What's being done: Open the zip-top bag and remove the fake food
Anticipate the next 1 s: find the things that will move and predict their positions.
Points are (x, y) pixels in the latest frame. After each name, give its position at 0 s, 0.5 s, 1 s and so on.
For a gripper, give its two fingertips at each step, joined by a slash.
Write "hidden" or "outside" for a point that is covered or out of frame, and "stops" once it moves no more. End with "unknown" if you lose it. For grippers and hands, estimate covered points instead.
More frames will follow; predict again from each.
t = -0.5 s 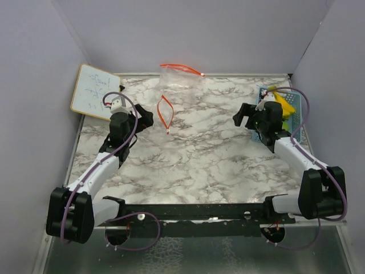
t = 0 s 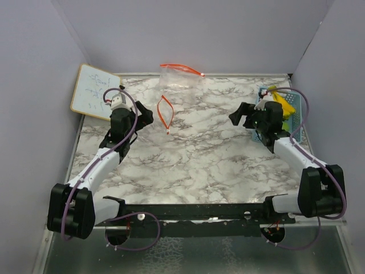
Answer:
robot's right gripper: (229, 116)/(245, 117) (213, 123)/(216, 122) (210, 122)/(226, 120)

